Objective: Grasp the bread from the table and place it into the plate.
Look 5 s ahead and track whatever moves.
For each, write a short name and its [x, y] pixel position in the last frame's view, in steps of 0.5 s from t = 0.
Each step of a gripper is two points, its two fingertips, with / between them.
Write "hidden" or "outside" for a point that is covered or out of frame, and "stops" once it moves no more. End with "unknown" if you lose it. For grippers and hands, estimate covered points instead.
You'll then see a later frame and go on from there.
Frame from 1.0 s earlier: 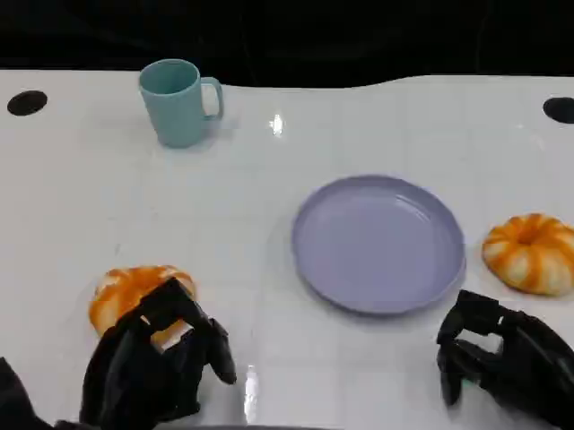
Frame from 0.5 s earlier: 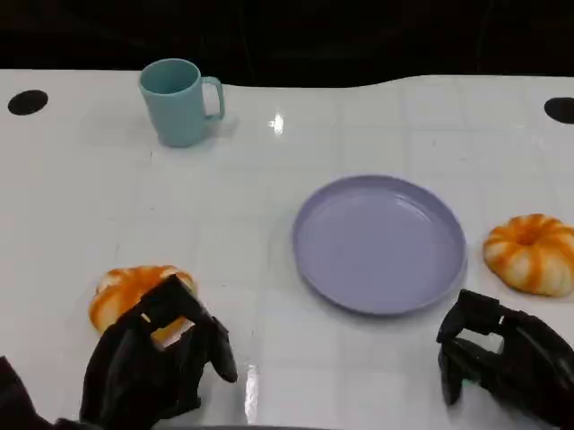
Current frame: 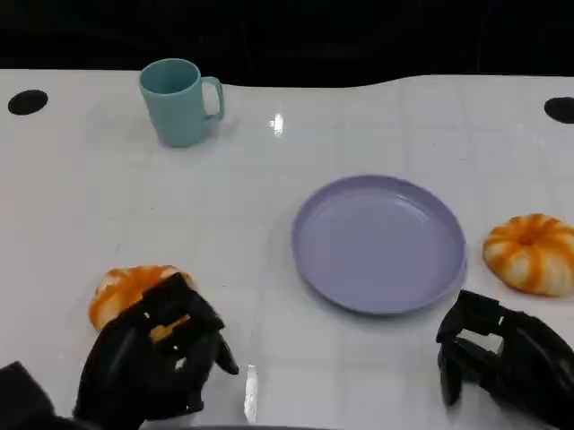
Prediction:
orange striped bread: [143, 306] [143, 306] [143, 306] [143, 306] [143, 303] [146, 293] [161, 278] [214, 245] [268, 212] [319, 192] [356, 200]
left gripper: [209, 332]/[222, 326] [206, 363]/[221, 266] [181, 360]/[207, 261] [156, 357]/[194, 256] [140, 345]/[187, 266] [145, 335]/[187, 268] [178, 312]/[200, 273] [227, 284]/[252, 241] [275, 256]/[304, 210] [324, 239]/[354, 195] [357, 245]/[389, 206]

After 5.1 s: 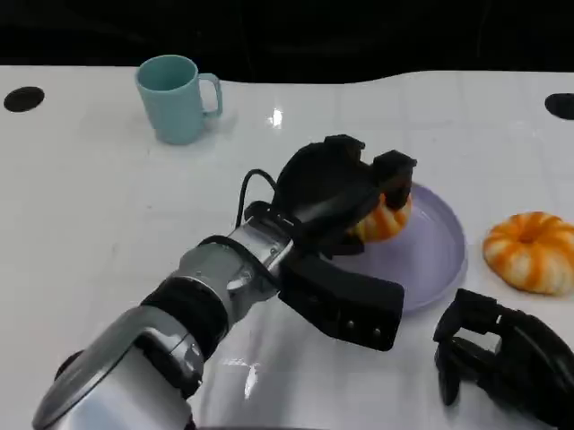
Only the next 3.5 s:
orange striped bread: [363, 202] [370, 226] [372, 243] [373, 250] stops
left gripper: [363, 247]/[396, 208] [370, 262]/[408, 209] [371, 266]/[417, 182] [353, 278]/[397, 193] [322, 294]/[357, 229] [291, 311]/[317, 265] [259, 327]/[280, 305] [227, 343]/[242, 345]

